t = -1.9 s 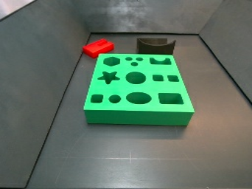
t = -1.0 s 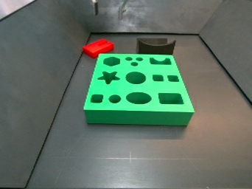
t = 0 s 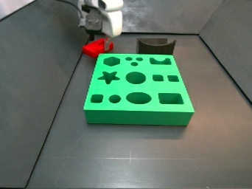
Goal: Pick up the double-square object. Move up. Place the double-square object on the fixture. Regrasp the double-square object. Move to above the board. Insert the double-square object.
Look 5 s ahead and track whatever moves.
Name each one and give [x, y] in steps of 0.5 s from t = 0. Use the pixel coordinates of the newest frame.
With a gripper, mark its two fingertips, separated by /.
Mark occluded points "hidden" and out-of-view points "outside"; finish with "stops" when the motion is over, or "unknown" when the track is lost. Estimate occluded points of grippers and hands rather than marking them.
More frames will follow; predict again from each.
red double-square block: [98, 48] [98, 48] [98, 46] [99, 46] [99, 39] [97, 27] [96, 13] [100, 9] [104, 4] [118, 5] [131, 4]
gripper: [107, 49]/[93, 41] [107, 52]/[94, 44] [104, 49]/[98, 46] [104, 49]/[98, 46] [105, 44]/[99, 41] [105, 32]/[98, 29] [103, 17]/[97, 15] [102, 1]/outside [114, 3]/[103, 2] [128, 5]/[115, 5] [140, 5]/[127, 6]

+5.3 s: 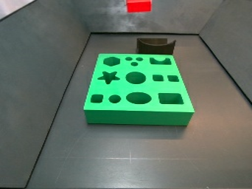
red double-square block: [139, 3] [148, 1] [157, 0] [157, 15] [156, 33] [156, 42] stops
gripper: [145, 4]/[133, 5] [153, 2]/[141, 3] [162, 3]/[150, 2] [161, 20]/[150, 20] [160, 40]/[150, 40] [160, 46]/[151, 46] [168, 41]/[146, 41] [172, 22]/[148, 23] [177, 10]/[150, 9] [181, 2]/[152, 0] [180, 1]/outside

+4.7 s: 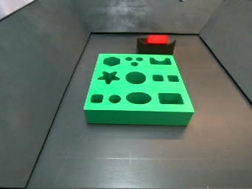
red double-square block: [156, 43] [156, 43] [156, 43] [156, 43] [156, 43] [156, 43] [156, 43] [156, 43] [156, 43] [156, 43] [157, 28]
gripper: [181, 2]/outside [179, 1]/outside outside outside outside outside [169, 18]/[144, 18] [167, 33]/[143, 33] [166, 42]/[144, 42] [160, 43]/[149, 44] [162, 30]/[152, 29]

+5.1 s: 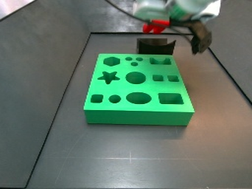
red double-square block: [157, 24] [161, 6] hidden hidden hidden hidden hidden [142, 0] [142, 1] [152, 10] [163, 21]
gripper: [163, 27]/[152, 26] [168, 5]/[157, 4] outside outside outside outside outside outside outside outside [175, 17]/[156, 15]

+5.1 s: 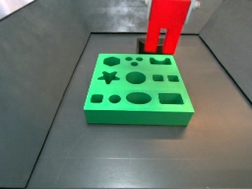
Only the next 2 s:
red double-square block: [165, 23] [167, 35] [169, 47] [170, 58] [173, 60]
gripper: [176, 22]/[157, 20] [182, 39]/[165, 37] [183, 53]/[168, 53] [178, 58]/[163, 57] [182, 59]/[167, 59]

